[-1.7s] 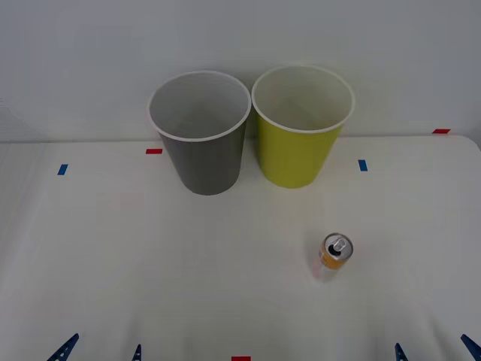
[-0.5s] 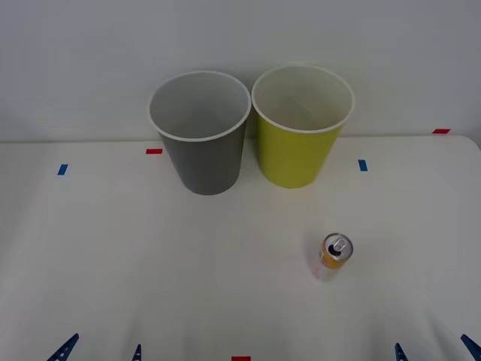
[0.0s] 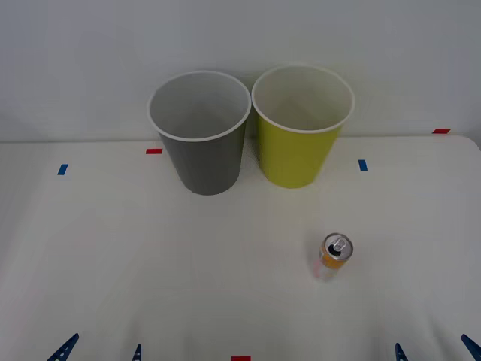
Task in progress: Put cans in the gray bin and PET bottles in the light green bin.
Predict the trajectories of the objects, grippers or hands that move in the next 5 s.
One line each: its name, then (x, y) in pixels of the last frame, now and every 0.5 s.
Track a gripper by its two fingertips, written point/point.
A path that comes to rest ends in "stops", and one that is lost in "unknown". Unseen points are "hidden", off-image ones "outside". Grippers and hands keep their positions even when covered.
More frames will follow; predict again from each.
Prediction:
robot's right gripper: (401, 346)/(461, 337) (401, 346)/(461, 337) (401, 346)/(461, 337) (401, 346)/(461, 337) (401, 346)/(461, 337) (401, 346)/(461, 337) (396, 347)/(456, 338) (378, 337)/(437, 325) (367, 330)/(424, 319) (356, 309)/(412, 298) (338, 292)/(391, 280)

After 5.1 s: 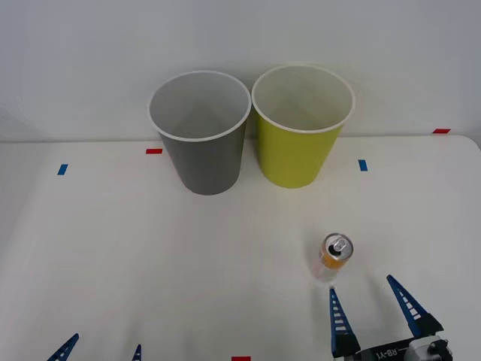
orange and pink drink can: (333, 257) (333, 257) (333, 257) (333, 257) (333, 257) (333, 257) (335, 252) (340, 240) (345, 228) (319, 195) (272, 147)
robot's right gripper: (333, 289)/(386, 277) (318, 277)/(369, 264) (309, 263)/(358, 251) (306, 255)/(354, 244) (303, 248)/(350, 237) (304, 242)/(351, 230) (316, 239)/(338, 233) (324, 229)/(325, 229) (332, 209)/(333, 209) (339, 181)/(340, 180) (304, 129)/(306, 129)

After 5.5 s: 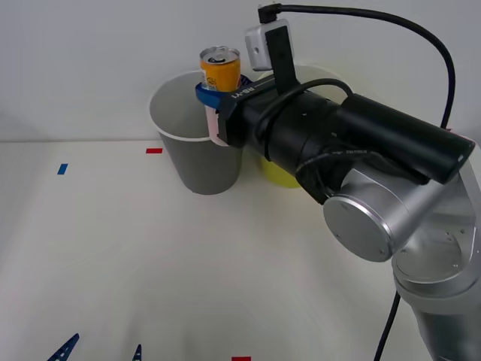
orange and pink drink can: (222, 96) (208, 80) (194, 64) (185, 55) (186, 60) (187, 65) hidden hidden hidden hidden hidden
robot's right gripper: (210, 81)/(211, 80) (173, 52)/(174, 51) (161, 41)/(162, 40) (171, 39)/(172, 38) (172, 39)/(173, 38) (166, 37)/(179, 32) (143, 41)/(191, 21) (126, 18)/outside (192, 31)/(247, 7) (317, 81)/(374, 58) (368, 122)/(426, 107)

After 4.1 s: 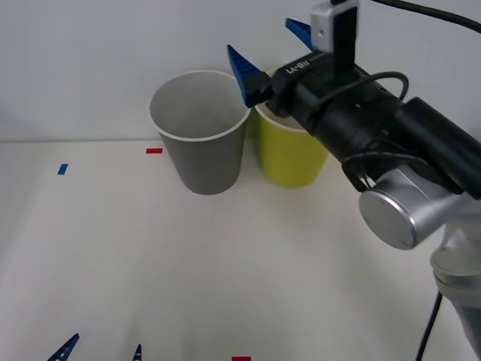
robot's right gripper: (228, 45)/(282, 21) (339, 93)/(397, 73) (370, 128)/(427, 118) (371, 151)/(423, 151) (382, 192)/(433, 191) (383, 281)/(435, 277) (383, 342)/(439, 336) (383, 349)/(439, 342) stops

